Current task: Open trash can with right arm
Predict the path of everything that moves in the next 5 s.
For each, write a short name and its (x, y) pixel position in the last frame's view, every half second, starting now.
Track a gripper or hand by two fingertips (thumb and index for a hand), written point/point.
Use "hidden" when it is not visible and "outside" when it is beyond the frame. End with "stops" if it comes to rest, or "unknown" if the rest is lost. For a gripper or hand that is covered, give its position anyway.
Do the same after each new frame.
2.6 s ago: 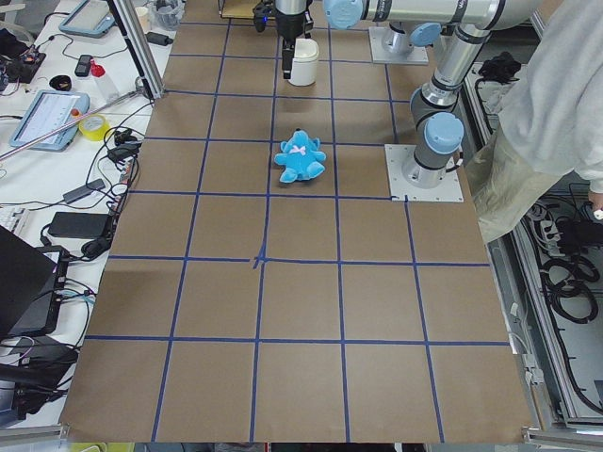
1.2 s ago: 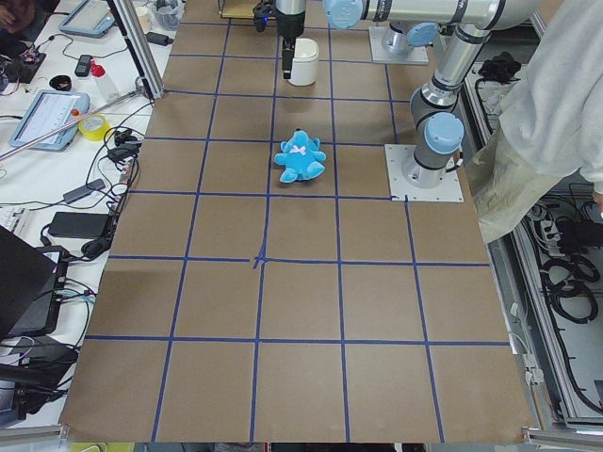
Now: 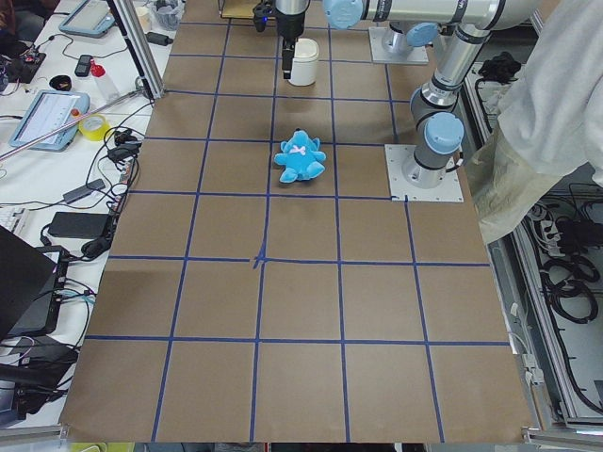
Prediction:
long thin rod: hidden hidden hidden hidden hidden hidden hidden hidden (571, 11) (557, 18) (548, 22)
right gripper: (298, 38)/(298, 36) (298, 40)/(298, 38) (298, 43)/(298, 41) (298, 45)/(298, 43) (299, 48)/(299, 46) (297, 42)/(297, 40) (296, 34)/(296, 33) (294, 28)/(294, 27) (293, 23)/(293, 21) outside outside
standing person's left hand: outside outside outside outside outside outside outside outside (562, 27)/(557, 34) (536, 40)/(530, 47) (514, 46)/(509, 53)

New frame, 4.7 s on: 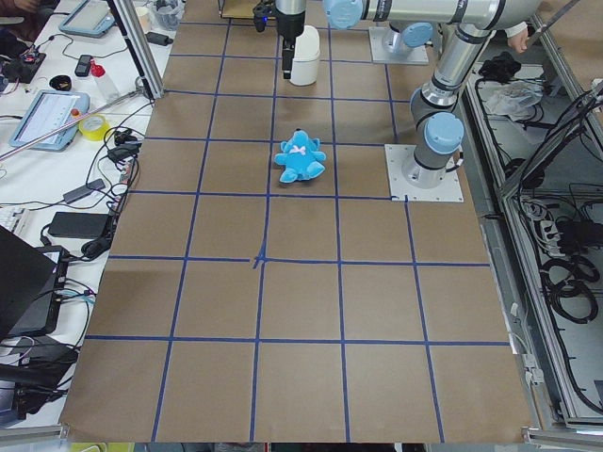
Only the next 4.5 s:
blue-grey teach pendant: (90, 17) (90, 18) (92, 21) (96, 29) stops
standing person's left hand: (526, 45)/(520, 52) (508, 47)/(502, 53) (496, 49)/(491, 56) (497, 51)/(493, 58) outside outside outside outside outside outside
standing person's right hand: outside outside (553, 42)/(558, 45) (539, 36)/(544, 39) (539, 26)/(544, 29) (539, 16)/(544, 19) (541, 13)/(547, 16) (546, 16)/(555, 20) stops
seated person's hand: outside outside (77, 7)/(68, 20) (89, 6)/(77, 22) (92, 5)/(83, 16) (95, 4)/(89, 10) (100, 4)/(94, 8) (105, 5)/(97, 10) outside outside

